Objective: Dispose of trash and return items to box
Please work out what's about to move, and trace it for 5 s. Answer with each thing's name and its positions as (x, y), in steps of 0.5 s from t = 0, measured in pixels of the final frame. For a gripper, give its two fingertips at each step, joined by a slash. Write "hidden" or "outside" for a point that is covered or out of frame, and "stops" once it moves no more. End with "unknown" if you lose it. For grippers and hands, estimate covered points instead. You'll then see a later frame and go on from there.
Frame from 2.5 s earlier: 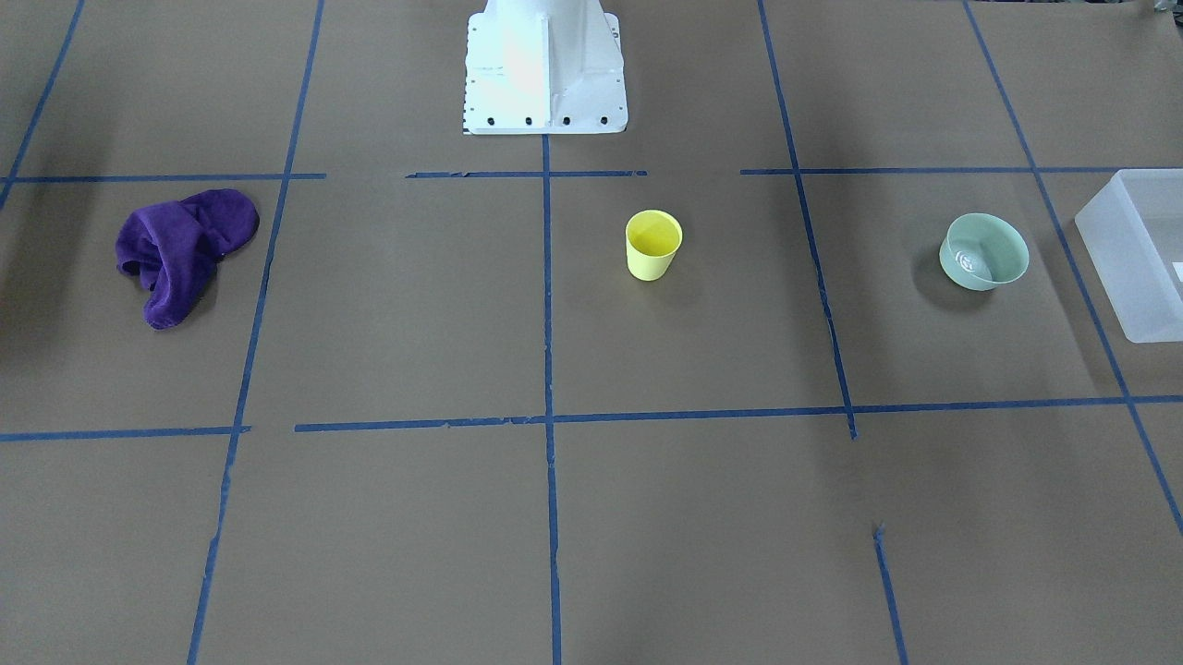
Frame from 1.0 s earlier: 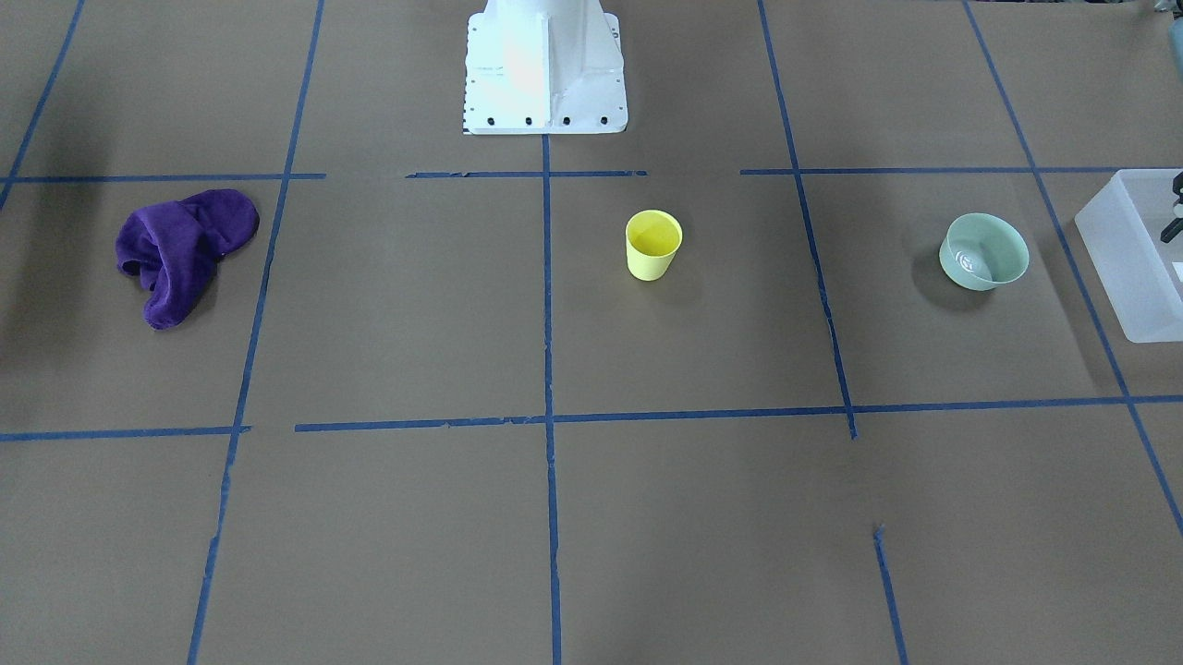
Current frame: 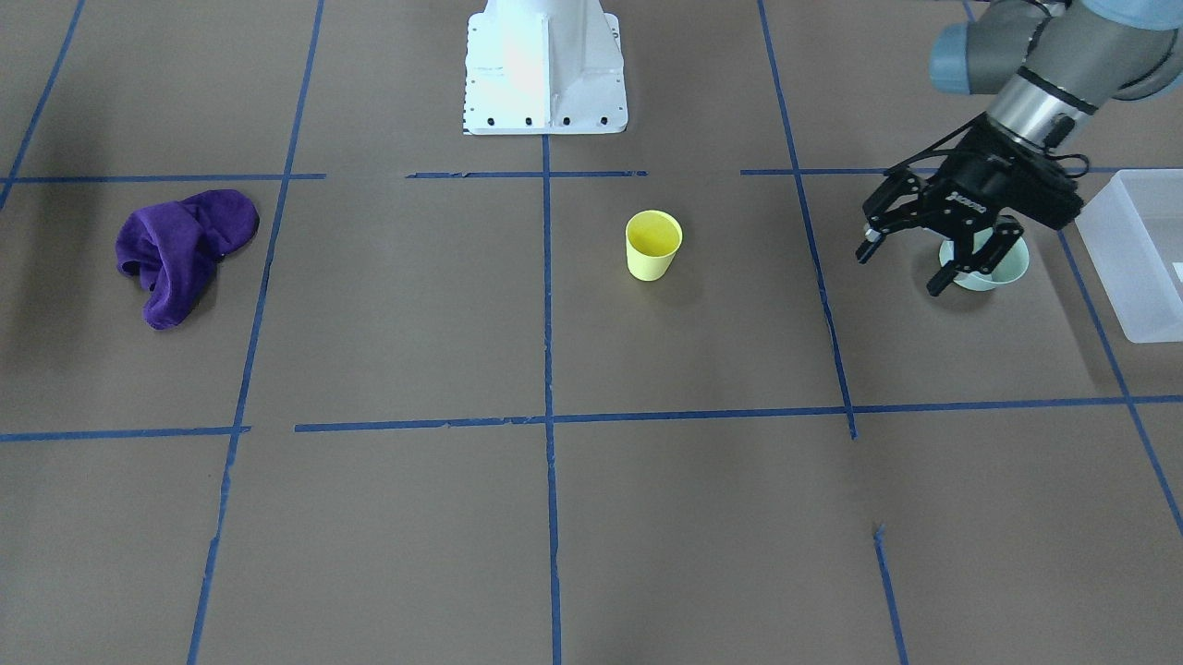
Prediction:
yellow cup: (653, 246) (653, 246) (653, 246) (665, 246) (709, 247) (822, 247) (1055, 246) (1181, 246) (1181, 247) (1172, 232) (1159, 209)
robot's left gripper: (920, 292)/(853, 262) (765, 247)/(701, 233) (711, 237)/(663, 237) (695, 237)/(663, 239) (695, 241)/(694, 240) (870, 251)/(868, 250) (1136, 229)/(1133, 228) outside outside outside outside/(1177, 210)

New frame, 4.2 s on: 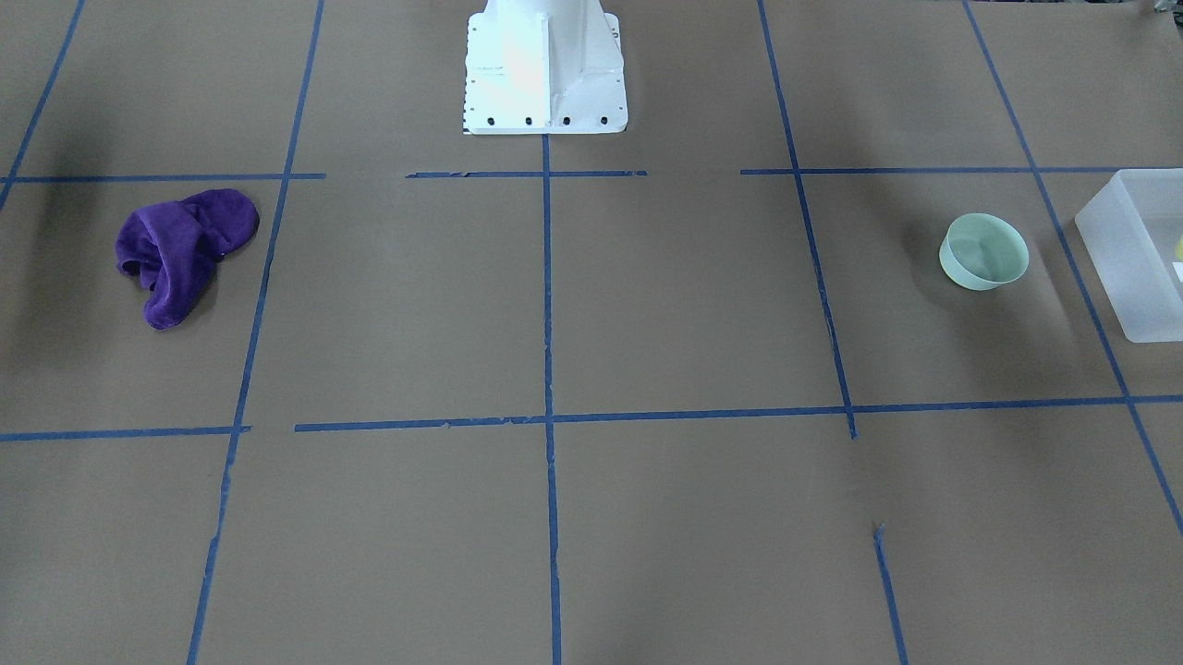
yellow cup: (1181, 248) (1165, 219) stops
purple cloth: (183, 249) (183, 249) (183, 249) (183, 249) (183, 249) (183, 249) (165, 253) (98, 268) (37, 281) hidden hidden
robot's left gripper: outside outside outside/(1171, 206) outside/(1172, 204) outside outside outside outside outside outside outside/(1168, 265)
robot's right gripper: outside outside outside outside (92, 234)/(15, 257) (203, 247)/(133, 269) (201, 249)/(156, 264) (137, 264)/(133, 266) outside outside outside

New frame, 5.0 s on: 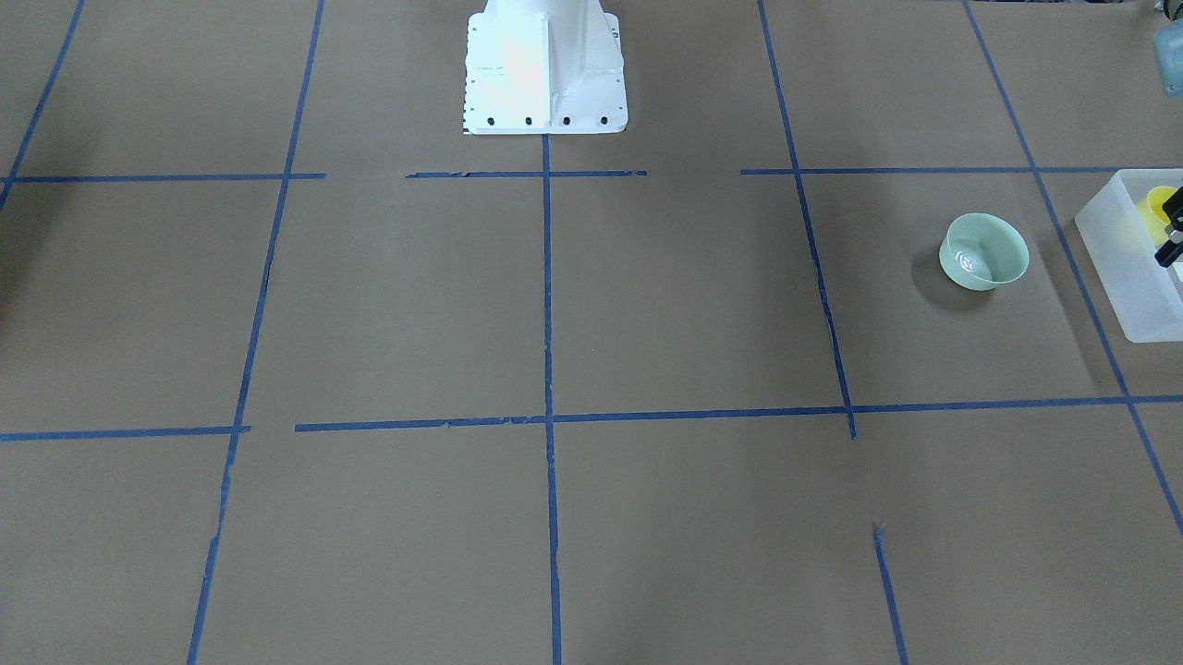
pale green bowl: (983, 251) (983, 251) (983, 251) (983, 251) (967, 235) (952, 222) hidden hidden hidden hidden hidden
robot's left gripper: outside/(1163, 266) (1158, 286)/(1082, 263) (1077, 275)/(1015, 260) (1043, 276)/(994, 265) (1004, 267)/(1002, 267) (1005, 228)/(1004, 227) (1134, 228)/(1133, 227) outside outside outside outside

